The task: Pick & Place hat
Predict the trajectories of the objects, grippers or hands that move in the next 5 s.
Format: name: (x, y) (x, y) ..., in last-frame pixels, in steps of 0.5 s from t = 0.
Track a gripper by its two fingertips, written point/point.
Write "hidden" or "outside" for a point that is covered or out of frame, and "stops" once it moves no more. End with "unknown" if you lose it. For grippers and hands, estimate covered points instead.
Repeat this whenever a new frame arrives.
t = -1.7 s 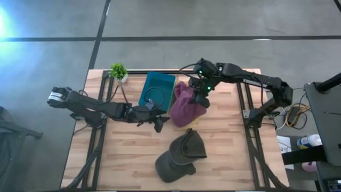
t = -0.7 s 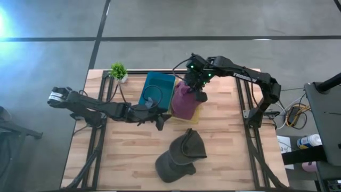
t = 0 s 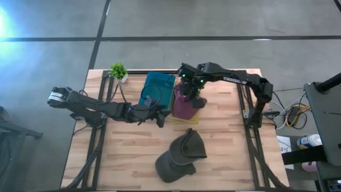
robot's left gripper: (167, 106)/(171, 111) (167, 106)/(171, 111) (166, 98)/(170, 103) (161, 90)/(166, 94) (162, 84)/(166, 88) (167, 88)/(171, 93) (170, 87)/(174, 92) (174, 88)/(177, 93) (174, 89)/(177, 93) (172, 89)/(175, 94) (164, 96)/(166, 102)
robot's right gripper: (185, 102)/(185, 102) (177, 103)/(177, 103) (179, 103)/(178, 99) (181, 95)/(181, 88) (181, 94)/(181, 86) (191, 90)/(193, 82) (206, 101)/(208, 94) (197, 98)/(199, 92) (198, 101)/(200, 95) (198, 97)/(200, 90) (198, 112)/(199, 104)

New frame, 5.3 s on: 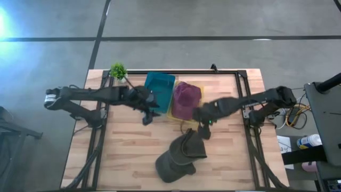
teal plastic bin: (157, 92) (157, 92) (157, 92) (157, 93) (157, 96) (157, 97) (157, 97) (161, 98) stops
yellow plastic bin: (185, 103) (185, 103) (185, 103) (185, 103) (186, 103) (187, 103) (187, 103) (191, 102) (194, 101) stops
robot's left gripper: (160, 107)/(161, 114) (155, 132)/(154, 140) (158, 112)/(160, 119) (160, 109)/(160, 116) (165, 116)/(164, 123) (171, 113)/(171, 120) (162, 112)/(162, 119) (170, 114)/(170, 121) (175, 108)/(176, 115) (174, 125)/(173, 133) (168, 144)/(165, 152)
robot's right gripper: (198, 129)/(200, 122) (206, 154)/(208, 146) (207, 160)/(209, 152) (206, 158)/(209, 150) (205, 156)/(208, 148) (205, 155)/(209, 147) (206, 155)/(210, 148) (206, 155)/(210, 148) (205, 156)/(209, 148) (203, 164)/(204, 155) (197, 164)/(197, 155)

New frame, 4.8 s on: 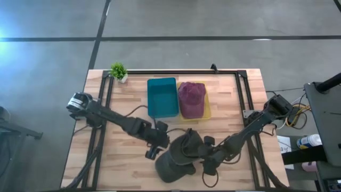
dark grey cap: (188, 147) (186, 148) (180, 142) (177, 147) (177, 149) (180, 145) (182, 139) (181, 134) (175, 128) (175, 128) (174, 124)
dark grey cap: (174, 165) (172, 166) (169, 164) (169, 164) (169, 164) (169, 164) stops
robot's left gripper: (167, 141)/(164, 149) (171, 144)/(169, 152) (171, 146)/(170, 154) (176, 138)/(175, 147) (178, 146)/(177, 155) (176, 151)/(175, 151) (174, 152)/(174, 152) (173, 129)/(173, 129) (164, 130)/(164, 130) (164, 131)/(164, 131) (165, 128)/(164, 128)
robot's right gripper: (199, 162)/(200, 153) (194, 167)/(194, 158) (189, 153)/(189, 153) (190, 156)/(190, 155) (184, 153)/(184, 153) (185, 155)/(185, 154) (194, 143)/(194, 137) (208, 126)/(210, 119) (203, 126)/(204, 120) (195, 130)/(194, 124) (184, 131)/(182, 125)

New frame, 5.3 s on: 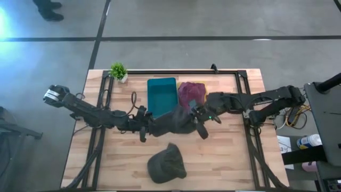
dark grey cap: (173, 121) (172, 115) (170, 108) (168, 102) (165, 100) (163, 100) stops
robot's left gripper: (166, 126)/(166, 126) (161, 112)/(162, 116) (147, 107)/(151, 112) (144, 102)/(148, 107) (141, 97)/(146, 102) (147, 96)/(152, 101) (148, 93)/(153, 99) (147, 89)/(152, 94) (147, 89)/(152, 94) (148, 129)/(147, 134) (151, 159)/(149, 166)
robot's right gripper: (179, 126)/(178, 125) (179, 117)/(179, 117) (173, 106)/(173, 106) (163, 94)/(163, 94) (166, 97)/(166, 97) (165, 105)/(165, 105) (158, 101)/(157, 99) (156, 95)/(156, 88) (160, 94)/(160, 86) (179, 126)/(178, 120) (188, 158)/(190, 153)

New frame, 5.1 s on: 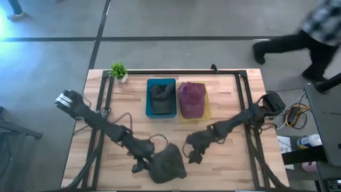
dark grey cap: (167, 165) (173, 168) (173, 166) (173, 163) (173, 161) (173, 159) (175, 157) (175, 156) (175, 148) (173, 135) (172, 122)
robot's left gripper: (152, 163)/(150, 170) (160, 169)/(160, 177) (160, 164)/(160, 172) (161, 162)/(162, 170) (160, 159)/(160, 166) (160, 156)/(161, 164) (162, 155)/(163, 162) (162, 155)/(164, 162) (165, 151)/(166, 159) (169, 139)/(172, 147) (164, 128)/(168, 136)
robot's right gripper: (188, 161)/(190, 157) (185, 162)/(188, 158) (188, 168)/(192, 165) (180, 164)/(183, 161) (179, 161)/(181, 157) (180, 157)/(184, 155) (179, 157)/(183, 154) (181, 153)/(181, 153) (177, 146)/(178, 146) (177, 132)/(177, 132) (169, 114)/(169, 114)

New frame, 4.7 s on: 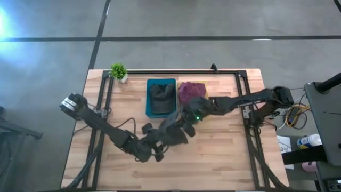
dark grey cap: (172, 130) (171, 118) (166, 105) (164, 99) stops
robot's left gripper: (167, 135)/(170, 143) (161, 125)/(166, 132) (146, 108)/(152, 115) (136, 97)/(143, 103) (136, 97)/(143, 103) (134, 95)/(141, 101) (138, 89)/(144, 96) (149, 78)/(151, 86) (155, 74)/(157, 80) (153, 82)/(154, 88) (157, 74)/(158, 79)
robot's right gripper: (174, 126)/(174, 126) (166, 111)/(166, 110) (164, 104)/(164, 103) (164, 99)/(163, 98) (159, 97)/(159, 97) (155, 90)/(155, 88) (157, 91)/(156, 84) (168, 93)/(169, 85) (171, 110)/(173, 103) (172, 98)/(174, 92) (170, 98)/(172, 92)

